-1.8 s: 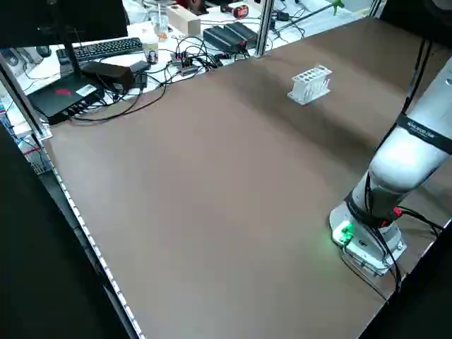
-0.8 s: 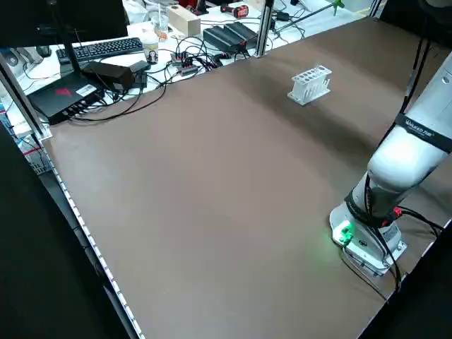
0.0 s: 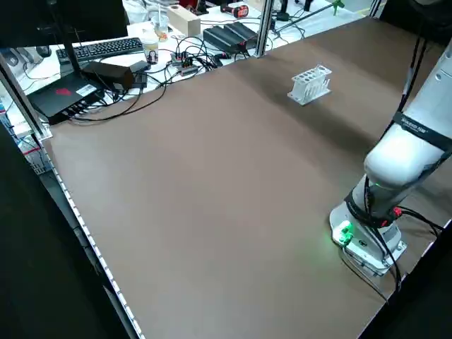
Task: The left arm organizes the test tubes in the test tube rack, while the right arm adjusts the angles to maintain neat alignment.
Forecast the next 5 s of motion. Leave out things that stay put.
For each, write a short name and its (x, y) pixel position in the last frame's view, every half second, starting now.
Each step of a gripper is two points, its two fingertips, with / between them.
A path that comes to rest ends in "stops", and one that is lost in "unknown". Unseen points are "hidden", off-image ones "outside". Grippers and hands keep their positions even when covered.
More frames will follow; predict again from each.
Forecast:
left gripper: (284, 12)/(306, 11) (309, 23)/(327, 19) (331, 33)/(345, 28) (333, 40)/(345, 34) (335, 48)/(346, 41) (333, 55)/(344, 48) (320, 61)/(331, 55) (319, 65)/(329, 60) (318, 69)/(326, 65) (315, 72)/(323, 69) (315, 75)/(321, 72)

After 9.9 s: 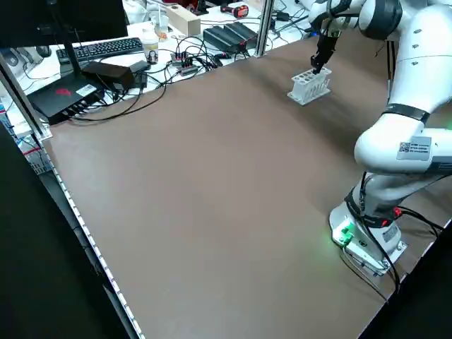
clear glass test tube: (314, 78) (315, 76) (315, 75) (316, 73) (318, 68) (320, 63) (322, 59) (320, 57) (318, 55) stops
left gripper: (314, 74)/(318, 72) (315, 72)/(318, 70) (315, 70)/(318, 68) (315, 67)/(319, 65) (318, 62)/(321, 61) (320, 57)/(323, 56) (322, 53)/(326, 51) (320, 51)/(323, 49) (317, 48)/(321, 47) stops

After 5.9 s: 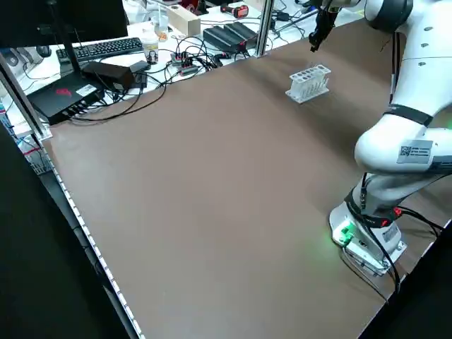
clear glass test tube: (312, 57) (312, 58) (312, 60) (310, 68) (309, 77) stops
left gripper: (312, 52)/(316, 49) (312, 53)/(316, 51) (312, 55)/(315, 52) (311, 55)/(316, 52) (307, 53)/(315, 49) (289, 36)/(303, 32) (270, 18)/(290, 15) outside outside outside outside

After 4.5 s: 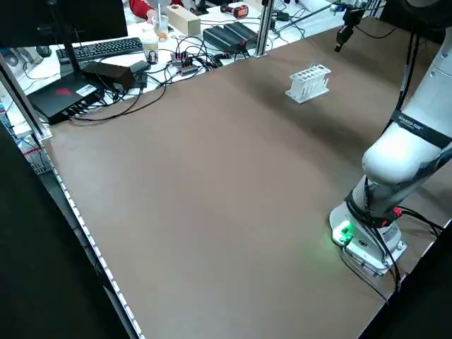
right gripper: (335, 50)/(338, 52) (331, 54)/(333, 55) (326, 58)/(329, 59) (322, 61)/(325, 62) (321, 62)/(324, 63) (320, 62)/(323, 64) (319, 63)/(322, 64) (319, 62)/(322, 63) (323, 60)/(326, 62) (327, 59)/(330, 60) (331, 58)/(333, 59)

